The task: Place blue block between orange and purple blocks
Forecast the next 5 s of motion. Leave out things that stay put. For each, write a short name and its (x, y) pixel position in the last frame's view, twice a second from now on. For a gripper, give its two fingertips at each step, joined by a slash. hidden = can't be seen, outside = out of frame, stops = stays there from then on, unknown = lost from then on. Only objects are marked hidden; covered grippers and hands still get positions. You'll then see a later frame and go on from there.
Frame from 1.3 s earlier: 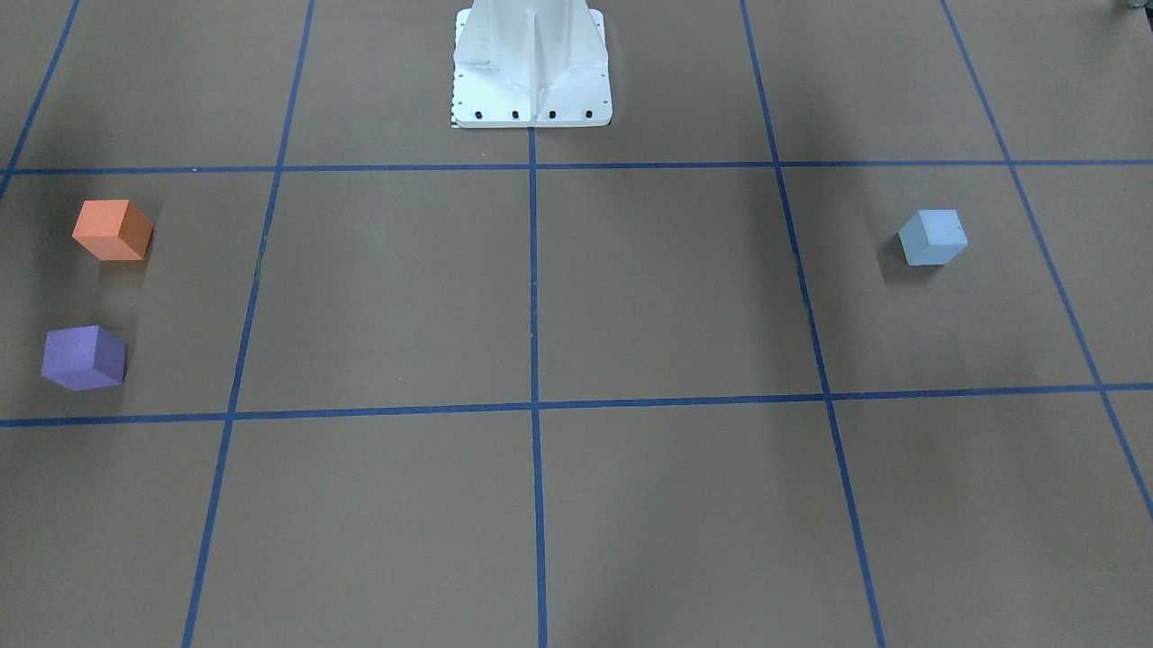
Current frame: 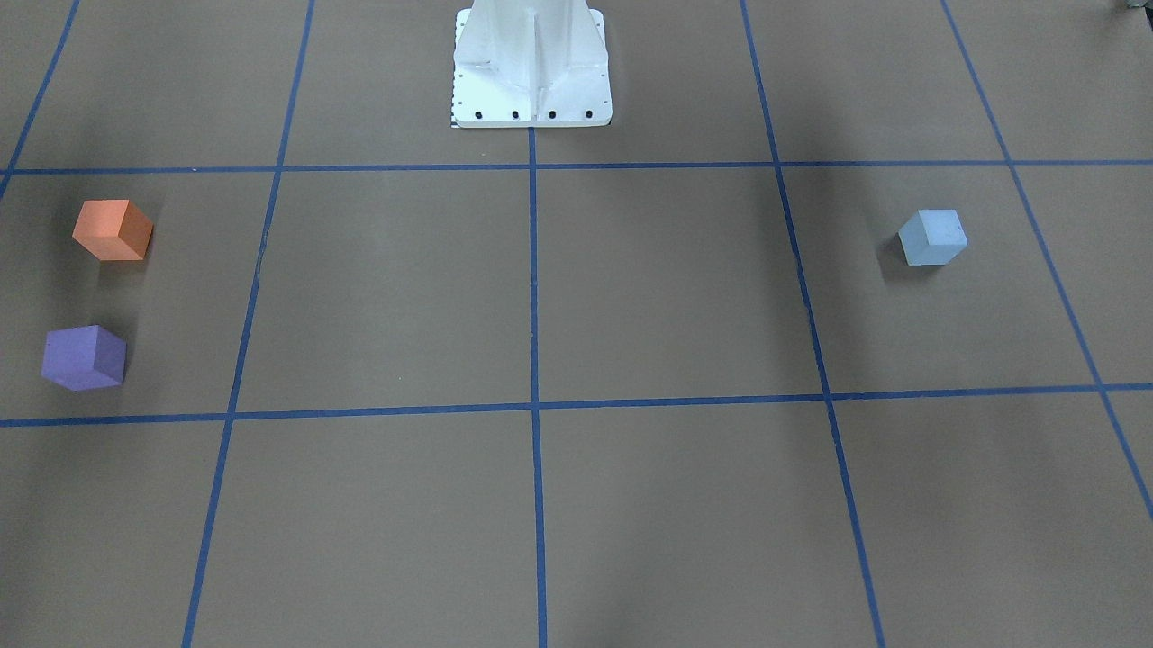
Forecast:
light blue block: (933, 238) (933, 238) (933, 238) (933, 238) (933, 238) (933, 238) (925, 238) (916, 239) (883, 242) (741, 257) (628, 270)
robot's left gripper: outside outside outside/(1142, 236) (1111, 269)/(1049, 258) (1021, 260)/(965, 256) (982, 227)/(927, 226) (974, 232)/(917, 231) (959, 236)/(908, 235) (908, 239)/(876, 237) (782, 244)/(746, 243) (619, 267)/(583, 268)

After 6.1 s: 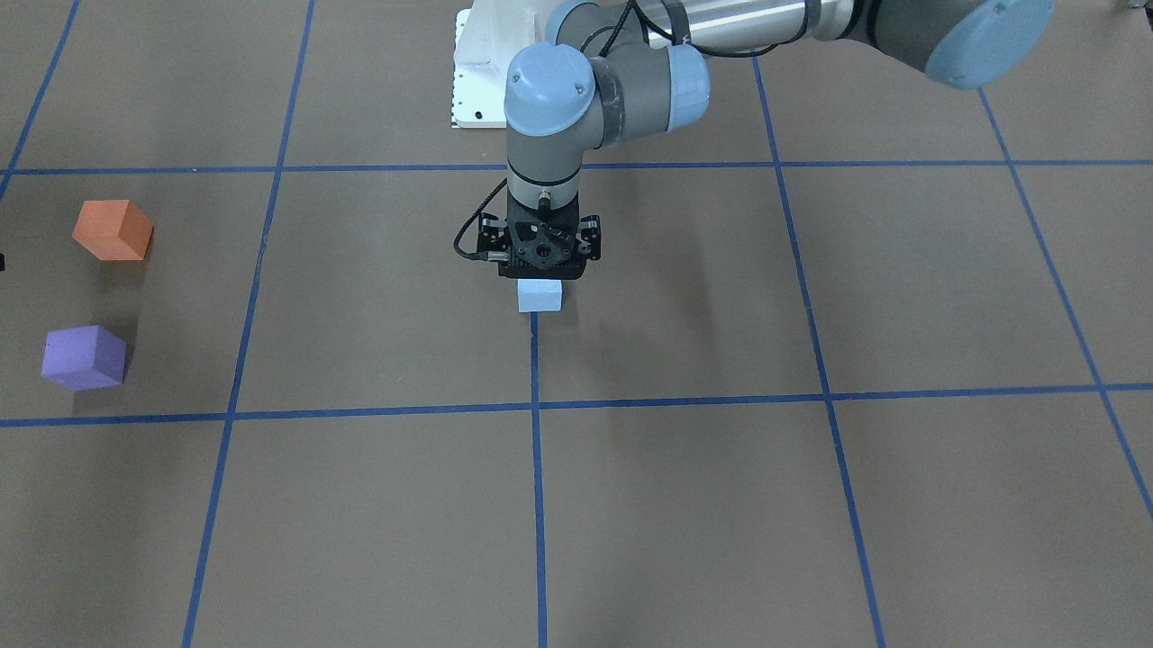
light blue block: (539, 283) (539, 283) (539, 283) (539, 283) (539, 283) (539, 283) (538, 283) (533, 287) (463, 285) (313, 273) (195, 263)
robot's left gripper: (570, 269)/(506, 267) (704, 261)/(633, 253) (967, 287)/(888, 267) outside/(1150, 241) outside outside outside outside outside stops
robot's right gripper: outside (166, 255)/(80, 279) (390, 232)/(314, 249) (517, 233)/(446, 245) (569, 256)/(503, 262) (576, 275)/(514, 279) (563, 279)/(502, 283) (557, 280)/(513, 283) (522, 289)/(481, 291) (366, 270)/(321, 275) (184, 245)/(138, 250)

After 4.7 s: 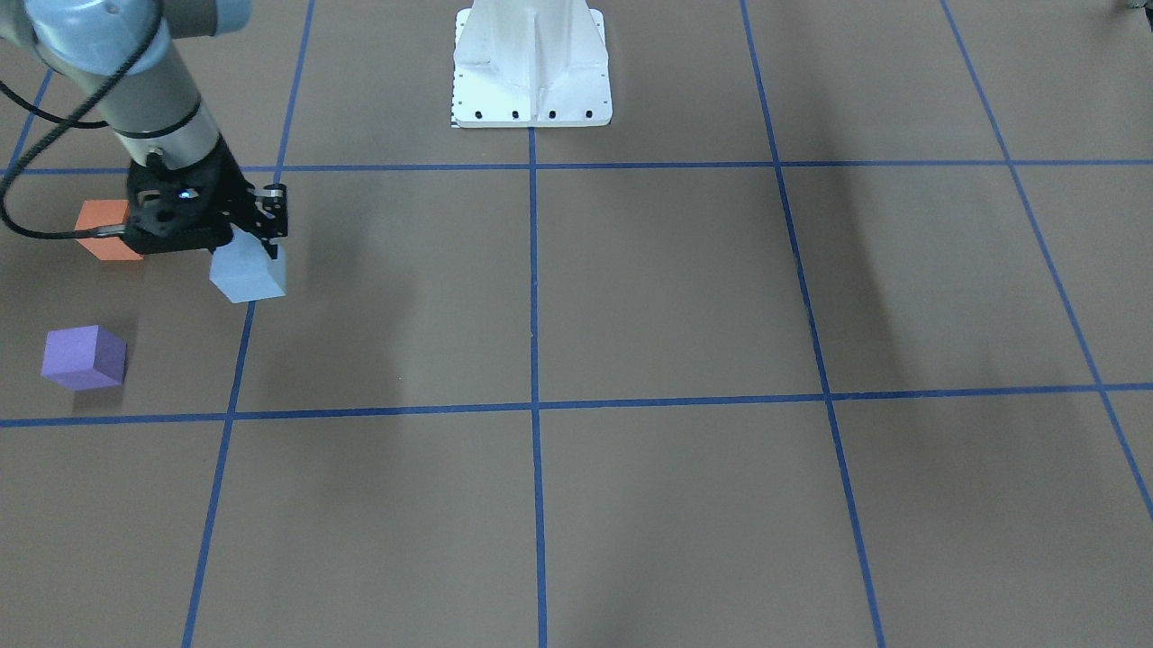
light blue block: (247, 268) (153, 258) (84, 262) (68, 283) (82, 289) stops
robot's right gripper: (277, 257)/(231, 261) (137, 240)/(93, 244) (97, 259)/(57, 264) (92, 274)/(45, 278) (109, 277)/(39, 285) (24, 257)/outside outside outside outside outside outside

